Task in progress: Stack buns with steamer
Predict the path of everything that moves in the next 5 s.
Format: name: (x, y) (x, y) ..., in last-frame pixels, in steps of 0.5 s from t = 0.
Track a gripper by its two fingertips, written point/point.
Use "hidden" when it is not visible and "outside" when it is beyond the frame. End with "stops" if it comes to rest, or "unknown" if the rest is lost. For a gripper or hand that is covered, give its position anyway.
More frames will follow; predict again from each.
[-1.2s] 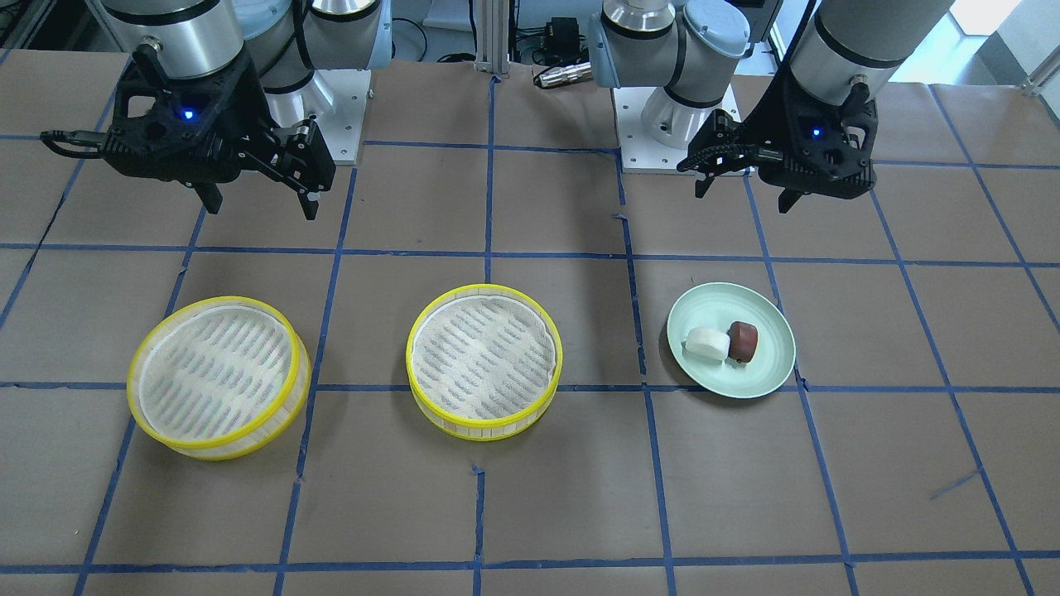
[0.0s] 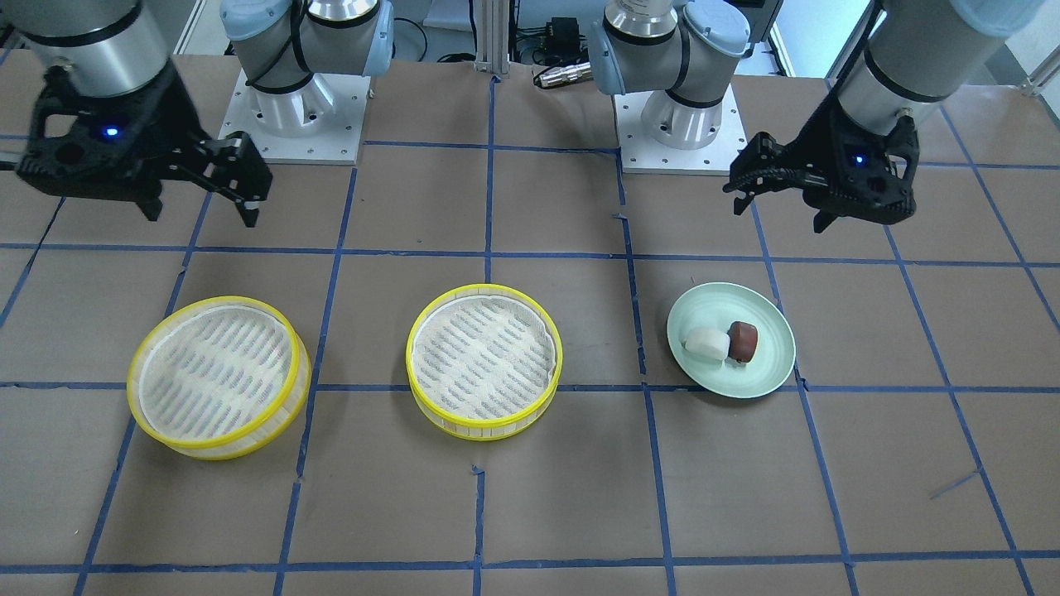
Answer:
yellow-rimmed steamer tray: (219, 377) (219, 377) (219, 377) (219, 377) (219, 377) (218, 377) (208, 371) (244, 364) (340, 356) (405, 349) (462, 343)
white bun: (706, 344) (706, 344) (706, 344) (706, 344) (706, 344) (698, 344) (595, 333) (525, 347) (503, 394) hidden hidden
robot's left gripper: (822, 273)/(754, 258) (788, 342)/(730, 331) (743, 339)/(688, 328) (724, 338)/(676, 328) (709, 337)/(697, 335) (677, 330)/(674, 330) (582, 316)/(579, 316) (514, 333)/(509, 333) (558, 357)/(510, 350) (709, 371)/(645, 358) (760, 339)/(701, 330)
robot's right gripper: (159, 223)/(69, 220) (76, 232)/outside (134, 325)/(67, 327) (170, 349)/(110, 353) (174, 359)/(134, 362) (158, 362)/(152, 363) (143, 366)/(137, 366) (157, 363)/(151, 364) (265, 355)/(259, 356) (351, 339)/(345, 339) (395, 336)/(390, 336)

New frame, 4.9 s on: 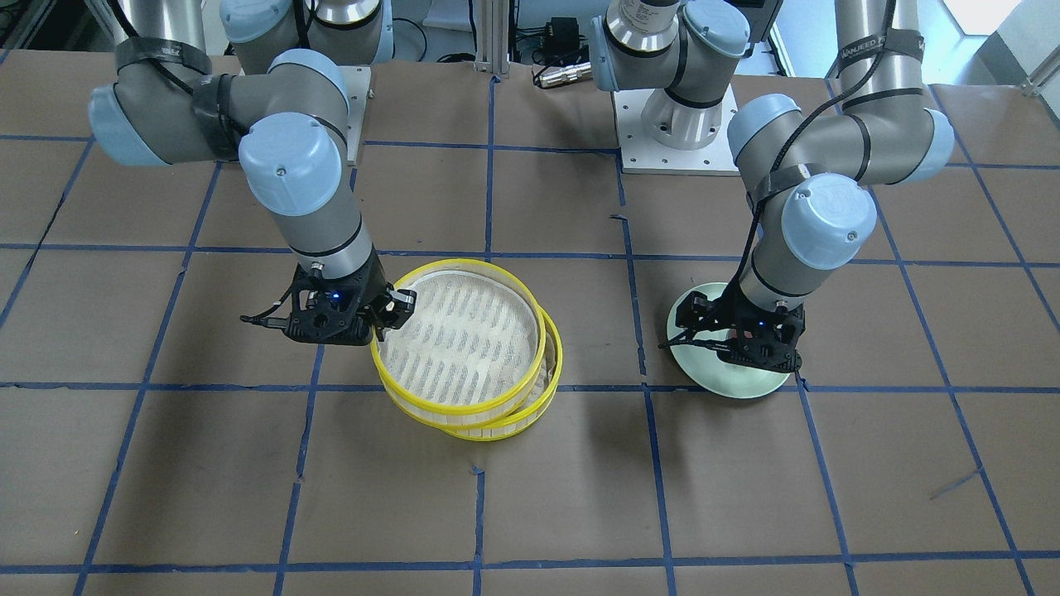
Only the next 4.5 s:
yellow-rimmed steamer tray: (460, 343) (469, 342) (477, 342) stops
brown bun: hidden hidden hidden (760, 344) (677, 325) (596, 331) (516, 341) (501, 352) (487, 364) (474, 375)
robot's left gripper: (757, 342)/(697, 332) (771, 340)/(716, 331) (752, 343)/(725, 339) (761, 341)/(754, 340) (692, 319)/(687, 319) (538, 317)/(533, 317) (522, 338)/(480, 342) (541, 340)/(473, 340) (689, 334)/(617, 328) (794, 228)/(716, 225)
robot's right gripper: (393, 335)/(387, 335) (405, 337)/(399, 337) (413, 336)/(407, 336) (421, 336)/(393, 335) (386, 312)/(315, 308) (309, 217)/(228, 209) (300, 195)/(217, 186) (291, 181)/(206, 172) (286, 191)/(199, 182) (282, 198)/(195, 189)

